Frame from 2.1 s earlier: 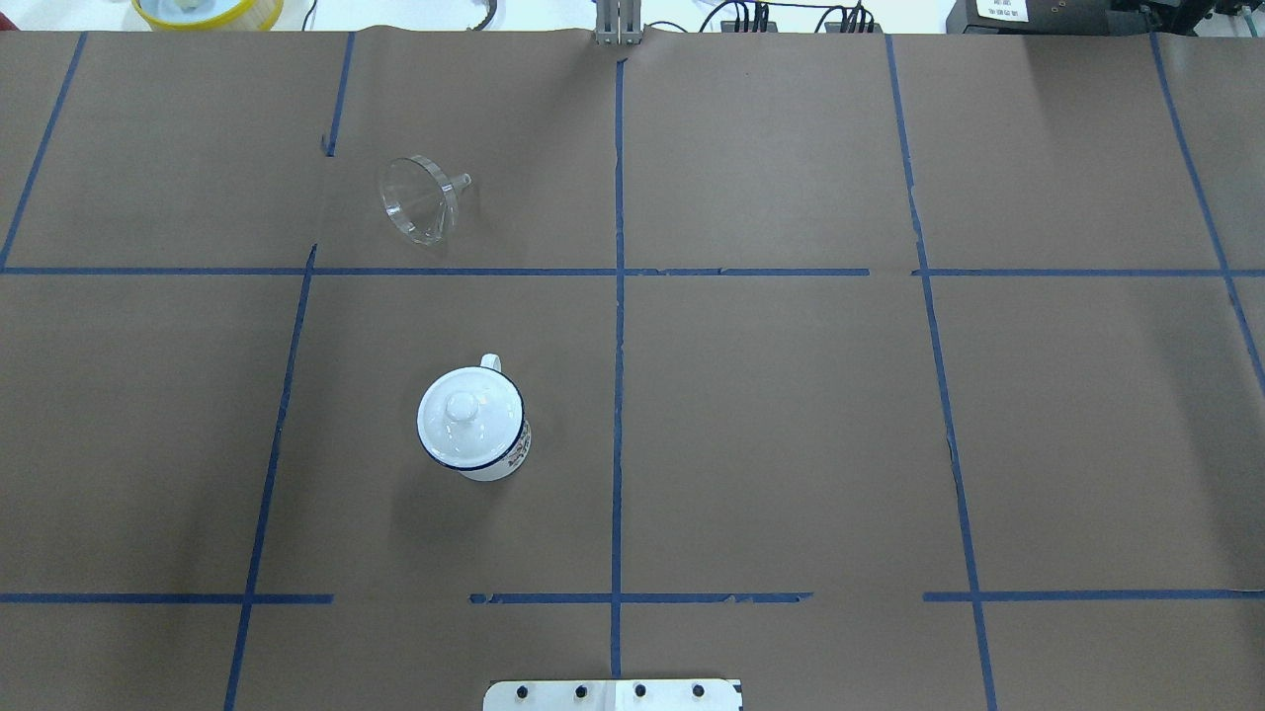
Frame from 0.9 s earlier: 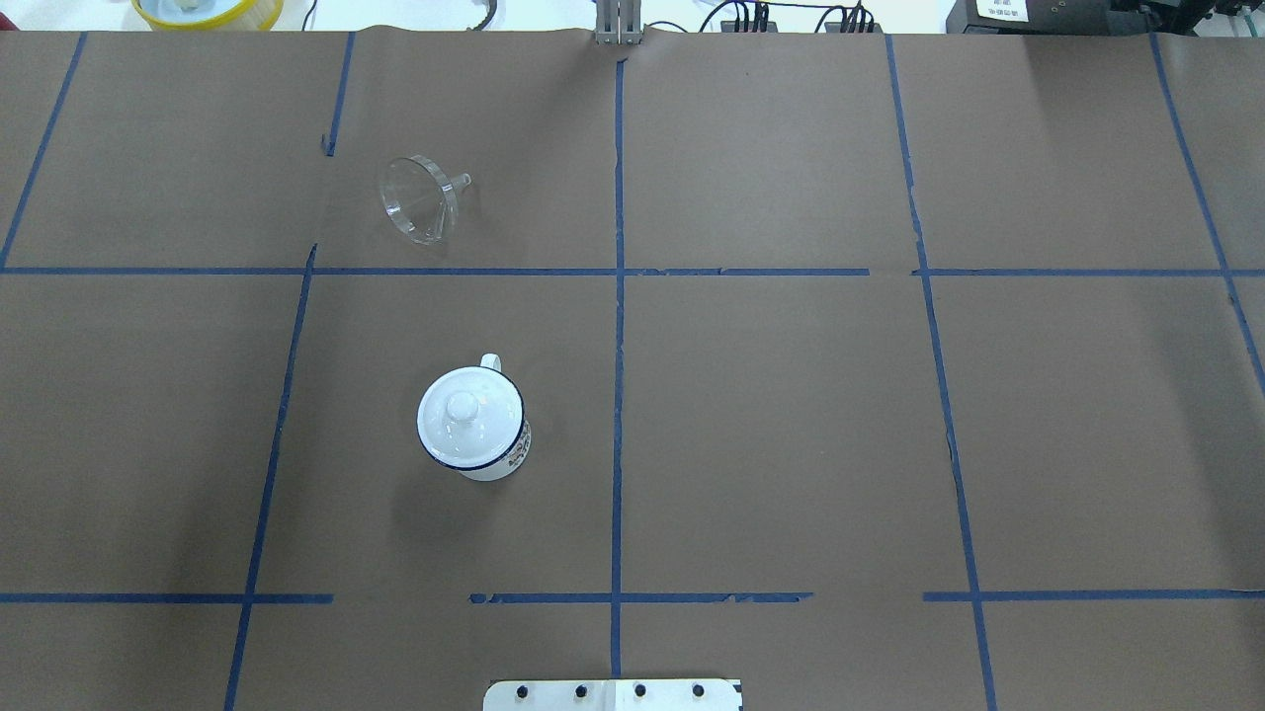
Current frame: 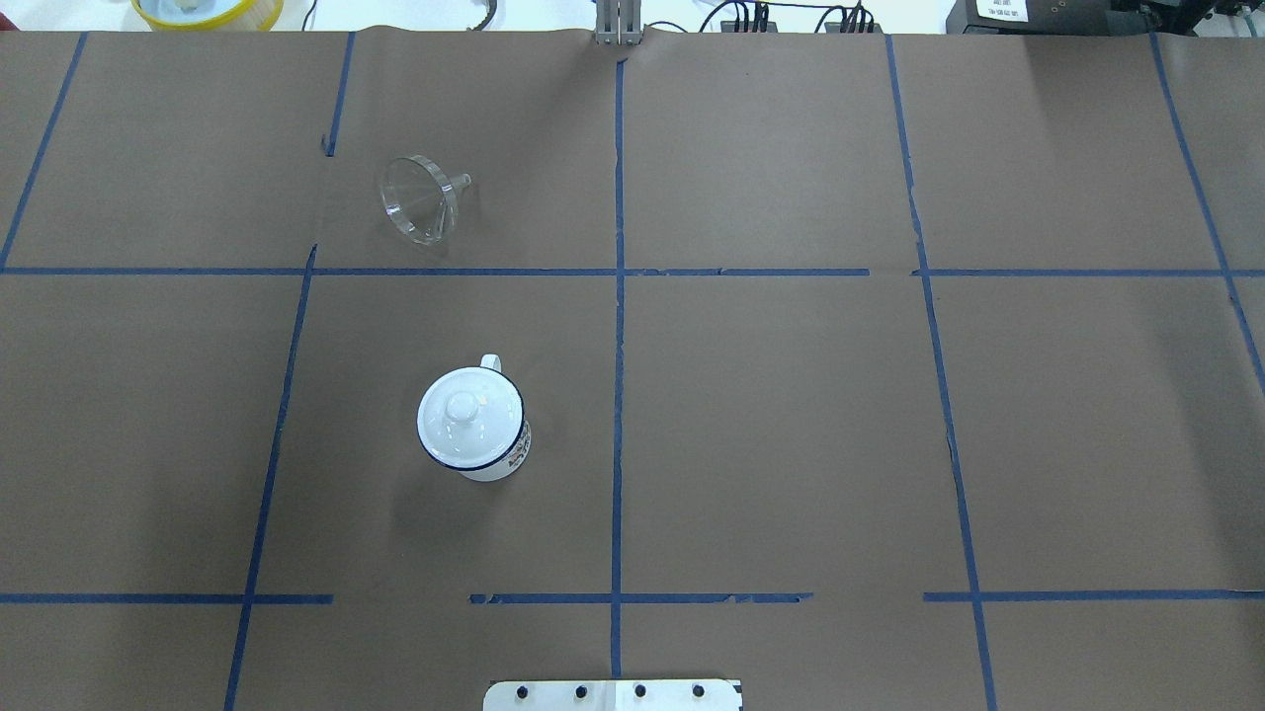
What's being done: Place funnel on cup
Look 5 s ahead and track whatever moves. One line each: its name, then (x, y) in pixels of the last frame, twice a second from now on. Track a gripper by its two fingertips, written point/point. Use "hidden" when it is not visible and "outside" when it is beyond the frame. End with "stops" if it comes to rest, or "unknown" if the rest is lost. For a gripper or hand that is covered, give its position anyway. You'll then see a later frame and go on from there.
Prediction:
white round lid: (468, 417) (468, 417) (468, 417) (468, 417) (468, 417) (468, 417) (470, 417) (469, 413) (435, 382) (375, 374) (314, 409)
robot's left gripper: outside (25, 274)/(113, 256) (257, 309)/(344, 275) (387, 371)/(468, 334) (417, 400)/(491, 367) (424, 407)/(494, 377) (435, 408)/(486, 386) (448, 403)/(477, 391) (413, 356)/(443, 341) (338, 361)/(370, 348) (287, 391)/(320, 382)

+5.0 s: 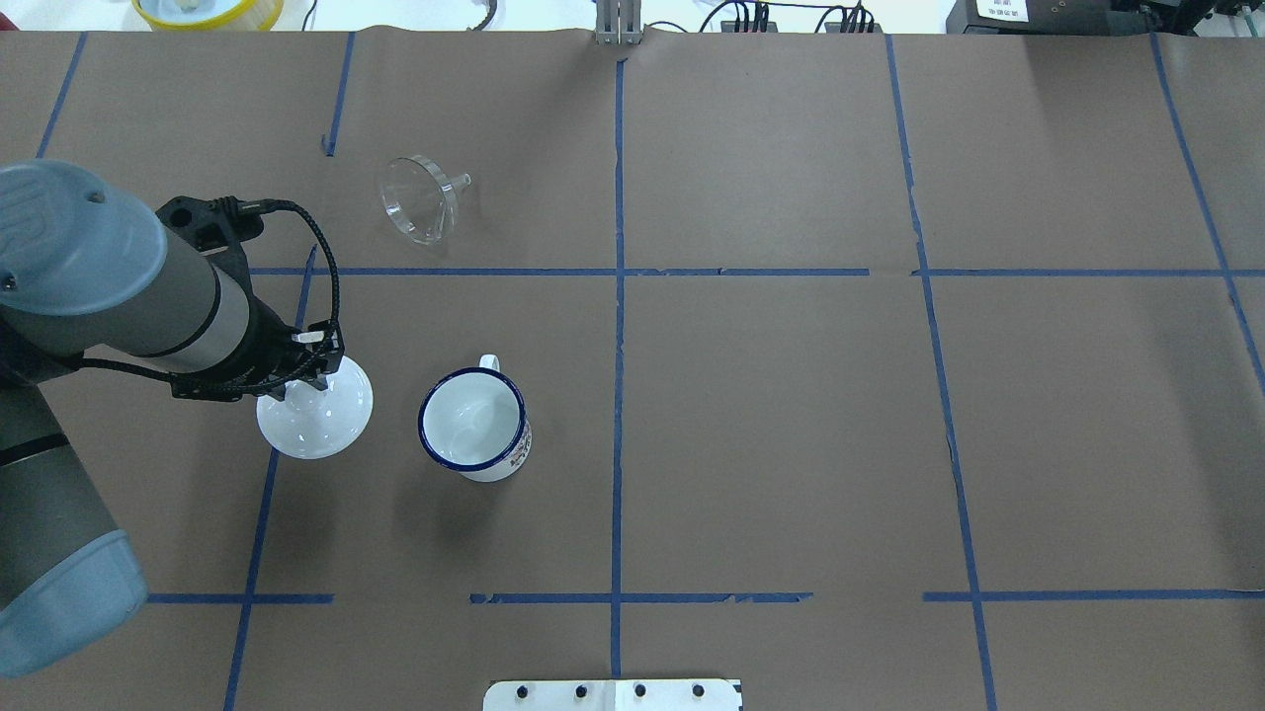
white round lid: (314, 407) (313, 435) (320, 478) stops
robot's left gripper: (288, 390)/(321, 381) (287, 420)/(317, 414) (297, 460)/(325, 454) (277, 467)/(352, 451) (311, 424)/(382, 385) (380, 313)/(417, 250) (406, 245)/(422, 180) (401, 212)/(409, 150) (412, 182)/(418, 127) (419, 163)/(422, 135) (426, 120)/(426, 117)

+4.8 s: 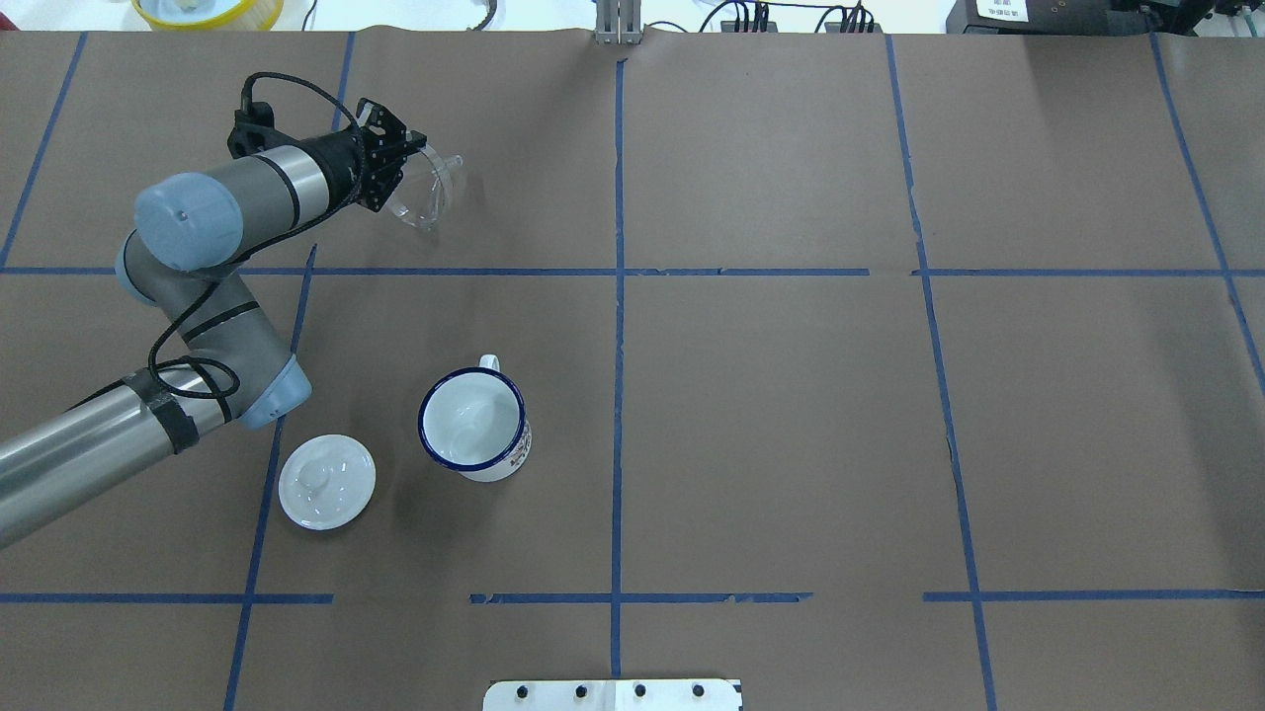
clear funnel: (421, 186) (442, 159) (432, 217) (417, 287) (425, 339) (447, 377) (463, 404) (465, 408) stops
robot's left gripper: (422, 139)/(422, 136) (446, 102)/(447, 99) (451, 164)/(452, 161) (437, 233)/(440, 230) (475, 324)/(478, 321) (490, 360)/(493, 357) (493, 360)/(495, 358) (494, 360)/(496, 358) (497, 372)/(500, 369) stops

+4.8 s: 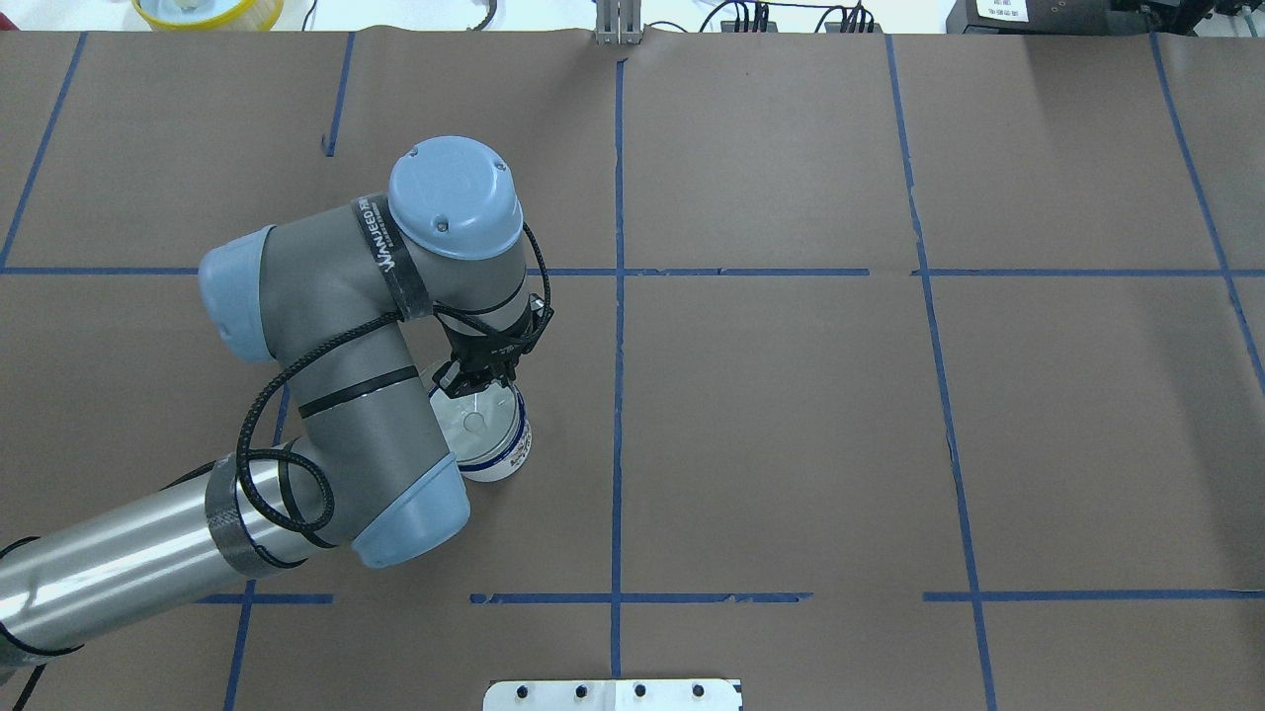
robot's left gripper: (501, 379)/(504, 377) (481, 393)/(525, 359) (396, 343)/(478, 307) (169, 230)/(264, 223) outside outside outside outside outside stops

